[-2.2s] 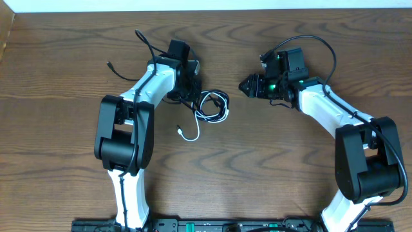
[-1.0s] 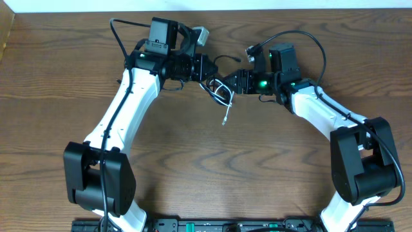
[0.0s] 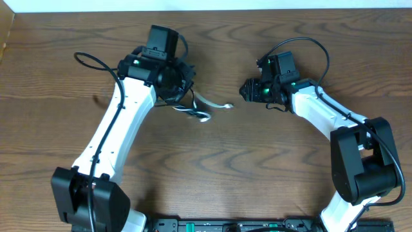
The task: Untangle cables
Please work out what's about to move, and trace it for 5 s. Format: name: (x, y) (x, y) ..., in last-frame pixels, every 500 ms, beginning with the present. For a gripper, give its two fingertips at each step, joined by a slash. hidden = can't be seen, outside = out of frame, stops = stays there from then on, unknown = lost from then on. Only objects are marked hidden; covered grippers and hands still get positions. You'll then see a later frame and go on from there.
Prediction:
black cable: (183, 106) (193, 112) (197, 116) (198, 117) (198, 117) (198, 117) (196, 118) (194, 120) (202, 115) (212, 105) (217, 96)
white cable: (200, 108) (207, 108) (212, 109) (214, 110) (214, 110) (214, 110) (212, 110) (209, 111) (217, 103) (226, 87) (230, 70)
robot's left gripper: (189, 86)/(190, 85) (193, 93)/(194, 92) (195, 106)/(196, 106) (176, 84)/(188, 79) (213, 104)/(223, 106) (219, 115)/(227, 118) (213, 113)/(221, 116) (214, 118)/(217, 119) (223, 118)/(224, 118) (231, 79)/(232, 79) (235, 60)/(235, 60)
robot's right gripper: (241, 91)/(254, 92) (241, 91)/(255, 93) (241, 91)/(255, 93) (241, 91)/(255, 92) (241, 91)/(255, 92) (257, 82)/(271, 86) (265, 83)/(278, 88) (264, 83)/(278, 88) (259, 81)/(271, 83) (251, 68)/(260, 67) (237, 70)/(244, 67)

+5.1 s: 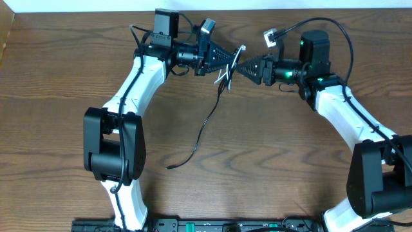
black cable: (218, 94) (220, 92) (220, 92) (221, 93) (234, 98) (247, 107) (245, 125) (247, 125) (253, 129) (257, 132) (259, 133)
white cable: (230, 67) (232, 67) (231, 67) (230, 69) (242, 77) (253, 87) (249, 102) (253, 104) (264, 112) (271, 116) (275, 119)
robot's left gripper: (235, 60)/(235, 60) (235, 60)/(235, 59) (234, 59)/(234, 58) (236, 59)/(236, 59) (205, 47)/(206, 46) (212, 52)/(212, 52) (215, 74)/(216, 73) (236, 76)/(237, 76) (253, 94)/(255, 95) (263, 103)/(271, 107) (285, 114)/(293, 121)
robot's right gripper: (237, 67)/(243, 64) (235, 66)/(241, 63) (234, 69)/(239, 68) (228, 71)/(228, 71) (263, 64)/(263, 64) (251, 92)/(253, 92) (252, 91)/(266, 93) (256, 83)/(269, 88) (262, 76)/(273, 82) (275, 70)/(286, 77) (306, 74)/(316, 84)

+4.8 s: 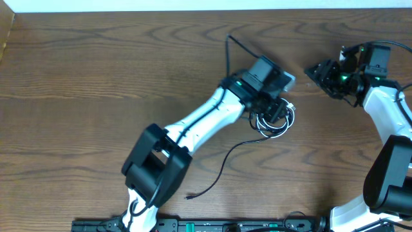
black cable: (259, 133) (259, 133) (254, 130) (250, 121) (236, 102) (233, 101) (230, 100) (225, 100) (227, 86) (229, 87) (237, 93)
white cable: (275, 119) (275, 119) (269, 115) (265, 108) (248, 84) (239, 83) (229, 82) (231, 82) (234, 78) (236, 81) (249, 93)
robot's left gripper: (277, 108)/(286, 114) (282, 120)/(291, 128) (283, 120)/(285, 121) (274, 104)/(275, 104) (251, 75)/(252, 75) (242, 72)/(243, 71) (240, 71)/(240, 71) (239, 71)/(240, 71) (230, 60)/(230, 59) (216, 51)/(217, 51) (208, 48)/(209, 48)
robot's right gripper: (306, 70)/(315, 80) (305, 77)/(315, 87) (304, 79)/(315, 88) (299, 77)/(311, 84) (270, 69)/(278, 70) (255, 61)/(260, 64) (241, 65)/(247, 69) (244, 70)/(244, 70) (255, 83)/(255, 83) (259, 94)/(259, 94) (269, 100)/(269, 100)

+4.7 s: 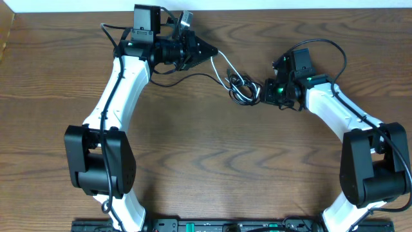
black cable: (230, 87) (241, 97) (241, 97) (241, 96) (241, 96) (241, 96) (241, 96) (241, 96) (242, 93) (243, 89) (245, 85)
white cable: (237, 82) (257, 101) (256, 98) (255, 95) (256, 96) (257, 96) (257, 96) (258, 97) (257, 95) (256, 91) (254, 88)
robot's left gripper: (216, 51)/(216, 51) (203, 41)/(204, 41) (206, 41)/(207, 40) (227, 56)/(228, 56) (239, 80)/(243, 81) (238, 105)/(249, 105) (234, 116)/(250, 113) (243, 116)/(248, 115) (240, 92)/(241, 92) (251, 73)/(252, 74) (257, 54)/(259, 54)
robot's right gripper: (261, 96)/(261, 96) (278, 100)/(278, 100) (272, 93)/(280, 95) (270, 95)/(281, 98) (275, 95)/(286, 98) (282, 93)/(294, 97) (282, 93)/(295, 97) (282, 93)/(295, 97) (277, 87)/(289, 90) (263, 75)/(273, 75) (251, 78)/(260, 77)

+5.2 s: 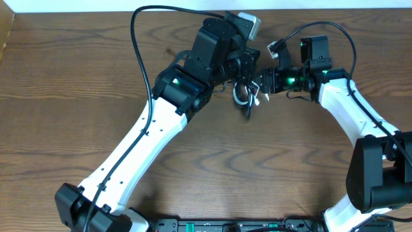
black cable: (239, 92) (242, 97) (247, 108) (234, 115) (177, 58) (240, 100) (226, 104) (220, 105) (219, 102) (217, 100) (214, 100)
white cable: (248, 93) (248, 99) (254, 102) (246, 90) (173, 61) (227, 77) (219, 101) (216, 102) (217, 89) (216, 82) (215, 85)
robot's left gripper: (257, 52)/(258, 53) (257, 52)/(258, 53) (255, 49)/(256, 50) (226, 24)/(227, 24) (192, 17)/(194, 17) (210, 26)/(211, 26) (229, 80)/(230, 80) (224, 84)/(225, 84) (216, 47)/(217, 47) (216, 43)/(217, 43) (216, 43)/(217, 43)
robot's right gripper: (248, 80)/(257, 78) (241, 89)/(249, 88) (251, 93)/(254, 94) (253, 97)/(253, 97) (260, 94)/(260, 94) (234, 81)/(243, 78) (237, 89)/(246, 88) (239, 92)/(249, 90) (229, 91)/(239, 89) (225, 91)/(235, 89) (220, 84)/(229, 84)

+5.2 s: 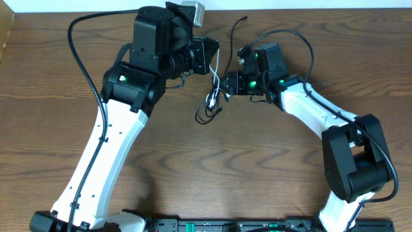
black cable: (213, 100) (210, 102) (216, 108) (218, 107) (222, 104) (227, 98) (235, 101) (235, 101) (235, 101) (236, 102) (239, 104)
white cable: (214, 86) (209, 90) (214, 95) (198, 95) (204, 106) (216, 105) (225, 106) (227, 105) (227, 106) (228, 104) (228, 99)
robot's left gripper: (216, 44)/(217, 44) (215, 46)/(217, 46) (215, 47)/(216, 47) (173, 5)/(175, 5) (154, 20)/(155, 20) (202, 50)/(205, 50) (216, 65)/(226, 65) (221, 82)/(232, 82) (226, 99)/(234, 104) (228, 99)/(229, 99) (206, 64)/(207, 64)
robot's right gripper: (217, 83)/(227, 84) (209, 89)/(216, 90) (211, 104)/(211, 104) (216, 105)/(216, 105) (225, 101)/(225, 101) (224, 89)/(224, 89) (237, 92)/(237, 92) (239, 93)/(239, 93) (240, 93)/(240, 93) (241, 93)/(241, 93) (246, 96)/(246, 96)

